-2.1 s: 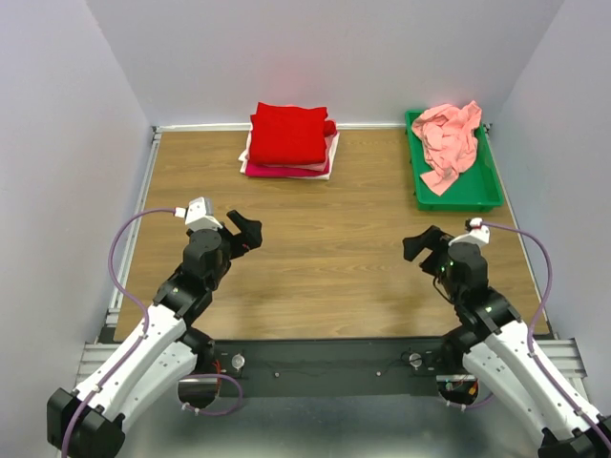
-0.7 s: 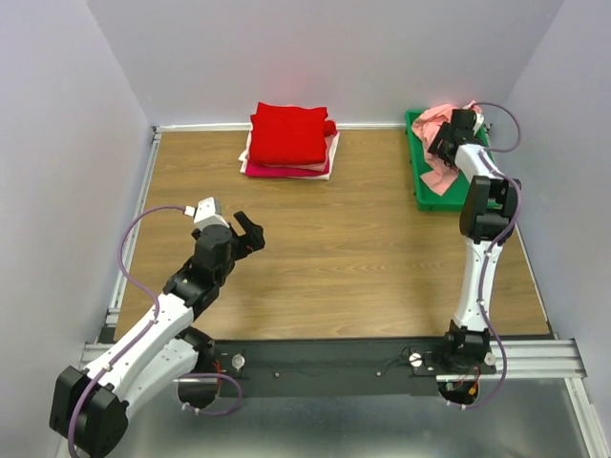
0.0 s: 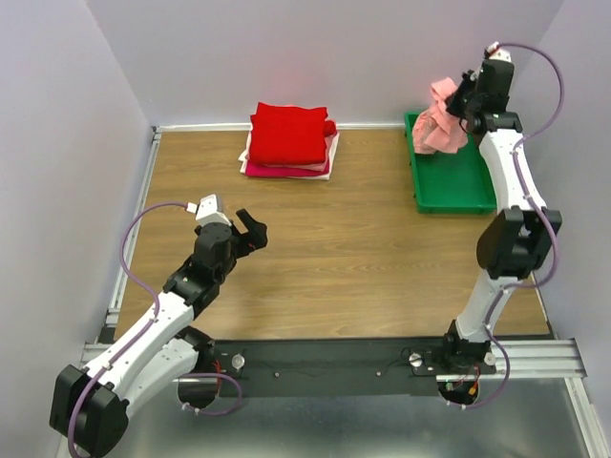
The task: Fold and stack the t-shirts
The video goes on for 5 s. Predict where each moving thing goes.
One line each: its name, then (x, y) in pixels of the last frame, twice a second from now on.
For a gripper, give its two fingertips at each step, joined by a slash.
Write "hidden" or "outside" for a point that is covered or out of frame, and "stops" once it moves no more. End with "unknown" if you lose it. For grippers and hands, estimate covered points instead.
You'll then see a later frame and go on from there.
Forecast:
salmon pink t-shirt: (441, 122) (327, 143) (334, 231) (336, 243) (336, 243) (336, 243) (336, 243) (335, 241) (334, 239) (332, 236) (320, 216)
robot's left gripper: (237, 234)/(264, 225) (238, 228)/(264, 220) (238, 234)/(263, 225) (240, 255)/(267, 243) (231, 254)/(256, 241) (256, 237)/(264, 234) (262, 238)/(262, 238) (259, 237)/(259, 237) (257, 234)/(257, 234) (258, 209)/(258, 209) (225, 155)/(225, 155)
robot's right gripper: (447, 101)/(447, 101) (347, 108)/(347, 107) (360, 217)/(384, 217) (384, 236)/(415, 242) (391, 255)/(419, 264) (392, 257)/(420, 268) (373, 279)/(401, 286) (371, 286)/(400, 291) (377, 275)/(377, 275) (386, 253)/(386, 253) (399, 195)/(399, 195)

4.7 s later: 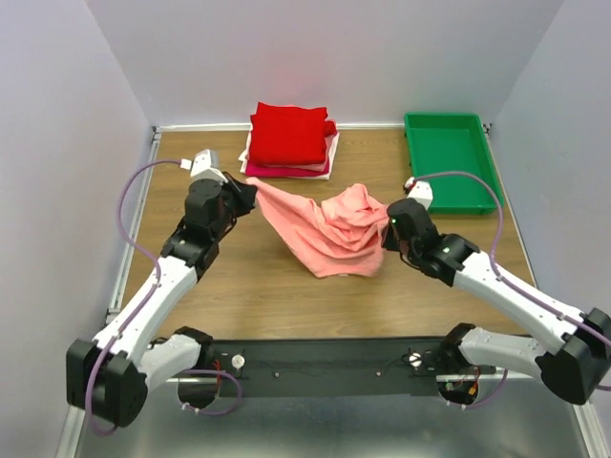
salmon pink t-shirt: (328, 228) (316, 210) (300, 200) (293, 210) (300, 192) (297, 177) (304, 225) (306, 229) (310, 238) (312, 243) (311, 244)
robot's left gripper: (254, 186)/(254, 186) (201, 146)/(201, 146) (143, 136)/(143, 136) (88, 125)/(88, 125) (169, 70)/(169, 70) (127, 154)/(127, 154) (221, 266)/(221, 266) (217, 248)/(217, 248) (206, 255)/(206, 255) (214, 261)/(214, 261) (193, 249)/(208, 222)
robot's right gripper: (386, 231)/(386, 231) (409, 179)/(409, 179) (438, 143)/(438, 143) (456, 118)/(456, 118) (400, 100)/(400, 100) (427, 153)/(427, 153) (387, 268)/(387, 268) (392, 262)/(392, 262) (406, 277)/(406, 277) (408, 283)/(411, 284) (398, 265)/(430, 277)

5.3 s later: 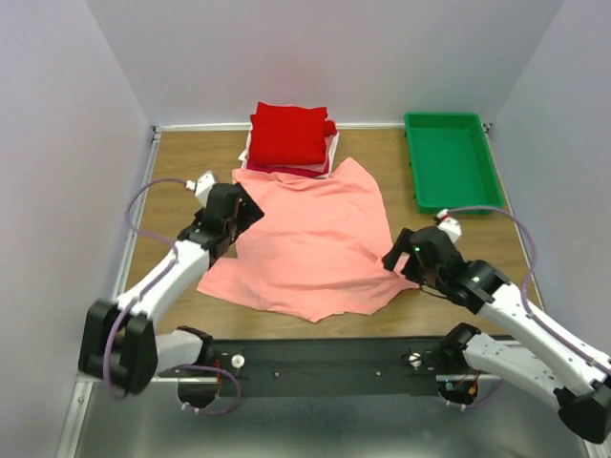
salmon pink t-shirt: (310, 245) (308, 248) (309, 255) (326, 269) (326, 268) (325, 265) (329, 260) (337, 252) stops
robot's left gripper: (234, 224)/(258, 208) (271, 225)/(296, 218) (274, 262)/(299, 255) (328, 287)/(353, 288) (307, 273)/(334, 273) (260, 281)/(286, 272) (269, 270)/(295, 261) (264, 246)/(290, 237) (226, 256)/(250, 239) (230, 276)/(246, 263) (238, 272)/(238, 272)
robot's right gripper: (385, 259)/(414, 271) (372, 264)/(402, 274) (355, 243)/(385, 249) (300, 197)/(326, 194) (350, 184)/(380, 183) (345, 272)/(371, 274) (348, 240)/(373, 247) (363, 208)/(389, 215) (382, 193)/(411, 200) (393, 204)/(422, 215) (397, 208)/(426, 220)

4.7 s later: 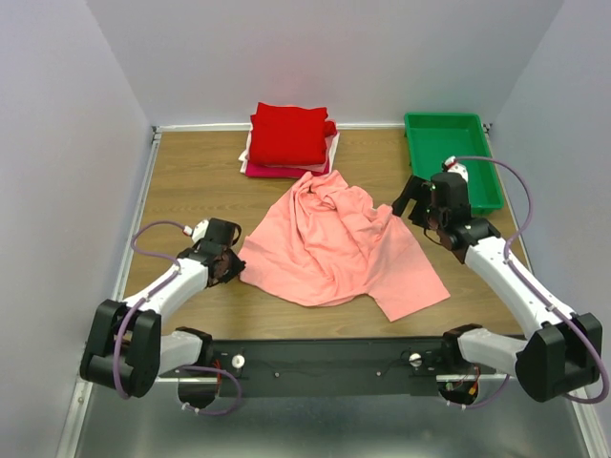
salmon pink t-shirt: (340, 249) (340, 249) (337, 251) (316, 238) (312, 239) (311, 240) (311, 240) (312, 240) (323, 231) (309, 202) (291, 195)
robot's left gripper: (237, 272)/(241, 269) (237, 267)/(237, 267) (231, 259)/(231, 259) (215, 256)/(215, 256) (203, 246)/(203, 246) (203, 247)/(203, 247) (203, 247)/(203, 247) (218, 243)/(218, 243) (220, 219)/(220, 219) (195, 150)/(195, 150) (128, 124)/(128, 124)
robot's right gripper: (395, 204)/(424, 215) (392, 224)/(418, 236) (383, 270)/(409, 282) (340, 229)/(365, 237) (370, 231)/(399, 239) (389, 266)/(416, 275) (392, 262)/(403, 266) (397, 256)/(397, 256) (411, 236)/(411, 236) (431, 174)/(431, 174) (474, 127)/(474, 127)

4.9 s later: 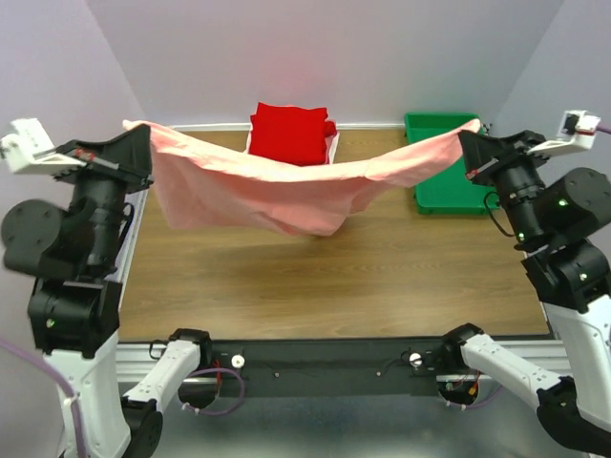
salmon pink t-shirt: (286, 185) (307, 234) (312, 265) (315, 285) (317, 281) (311, 267) (311, 266) (312, 272) (312, 279) (312, 283) (313, 285)
robot's left gripper: (144, 123)/(144, 123) (82, 168)/(82, 168) (23, 215)/(23, 215) (140, 167)/(140, 167) (189, 206)/(189, 206) (189, 180)/(189, 180) (194, 181)/(194, 181) (193, 192)/(193, 192) (191, 205)/(191, 205) (192, 220)/(192, 220) (192, 226)/(192, 226)
robot's right gripper: (464, 130)/(464, 130) (548, 134)/(548, 134) outside (485, 119)/(485, 119) (399, 173)/(399, 173) (387, 161)/(387, 161) (388, 165)/(388, 165) (395, 179)/(395, 179) (395, 206)/(395, 206) (393, 238)/(393, 238) (390, 273)/(390, 273)

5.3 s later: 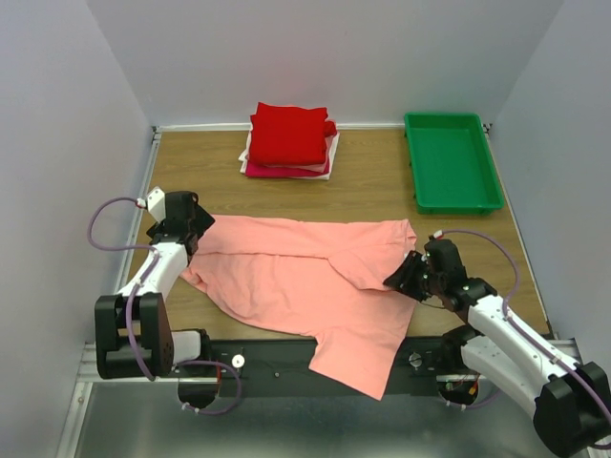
salmon pink t-shirt: (313, 285) (313, 285) (313, 285) (313, 285) (313, 285) (313, 285) (313, 285) (313, 285) (313, 285) (313, 275) (313, 257)
robot's left gripper: (181, 241)/(202, 219) (183, 230)/(205, 209) (202, 235)/(224, 216) (209, 237)/(233, 220) (211, 240)/(235, 222) (211, 243)/(235, 225) (213, 243)/(237, 226) (213, 243)/(237, 226) (223, 244)/(247, 228) (218, 235)/(242, 219) (218, 213)/(240, 199)
robot's right gripper: (384, 281)/(396, 288) (365, 261)/(387, 267) (323, 295)/(350, 286) (343, 279)/(353, 276) (351, 269)/(351, 269) (342, 272)/(342, 272) (332, 283)/(346, 277) (348, 267)/(378, 262) (377, 276)/(408, 275) (376, 262)/(406, 262) (372, 249)/(402, 251)

